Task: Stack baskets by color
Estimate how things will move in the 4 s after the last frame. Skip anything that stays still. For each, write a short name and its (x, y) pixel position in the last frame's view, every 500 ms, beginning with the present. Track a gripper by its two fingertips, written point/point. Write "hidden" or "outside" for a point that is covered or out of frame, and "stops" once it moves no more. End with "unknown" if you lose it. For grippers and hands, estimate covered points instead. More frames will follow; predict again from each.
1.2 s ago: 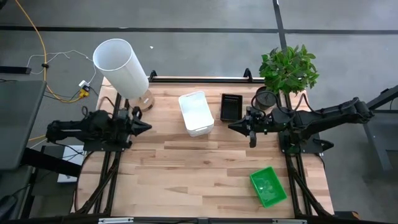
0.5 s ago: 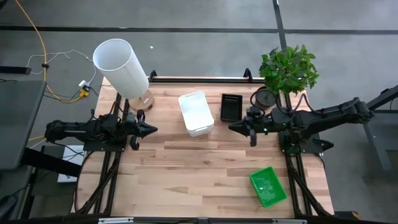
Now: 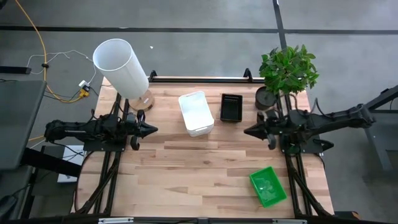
robot's right gripper: (243, 132)/(243, 132) (252, 125)/(252, 125) stops

